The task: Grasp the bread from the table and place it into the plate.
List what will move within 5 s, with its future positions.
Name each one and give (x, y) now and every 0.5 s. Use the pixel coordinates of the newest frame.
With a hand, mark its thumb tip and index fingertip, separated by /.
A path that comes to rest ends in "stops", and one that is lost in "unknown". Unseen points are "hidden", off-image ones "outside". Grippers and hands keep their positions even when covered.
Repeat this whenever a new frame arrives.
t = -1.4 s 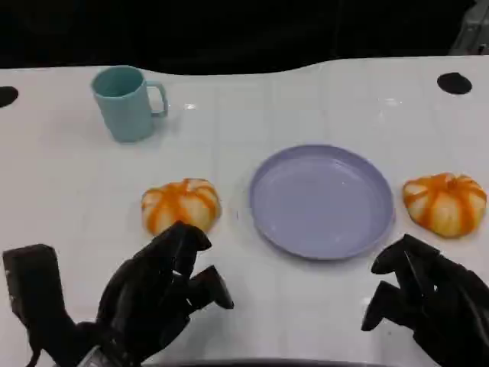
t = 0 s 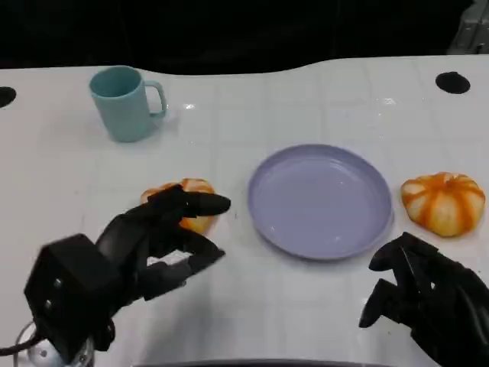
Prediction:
orange striped bread bun: (181, 210) (181, 210) (181, 210) (181, 210) (181, 210) (181, 210) (182, 206) (191, 178) (234, 141) (268, 163) (303, 186)
left robot hand: (222, 253)/(228, 204) (196, 262)/(213, 175) (176, 251)/(213, 167) (171, 239)/(209, 173) (173, 234)/(206, 179) (175, 232)/(206, 180) (178, 228)/(205, 178) (187, 203)/(211, 150) (228, 168)/(255, 110) (261, 187)/(293, 133) (294, 206)/(331, 157)

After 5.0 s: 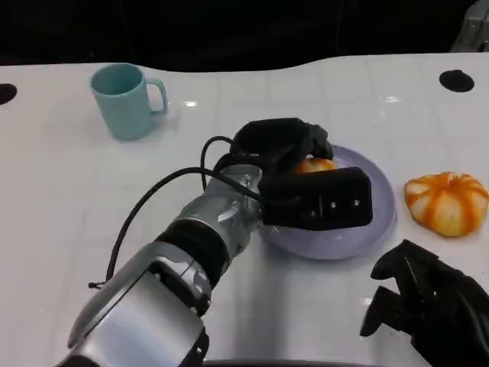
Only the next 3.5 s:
orange striped bread bun: (303, 186) (310, 199) (309, 220) stops
left robot hand: (294, 206)/(331, 157) (312, 214)/(338, 160) (341, 215)/(338, 147) (343, 183)/(339, 133) (307, 168)/(306, 121) (269, 210)/(255, 150) (237, 268)/(214, 209) (230, 305)/(204, 249)

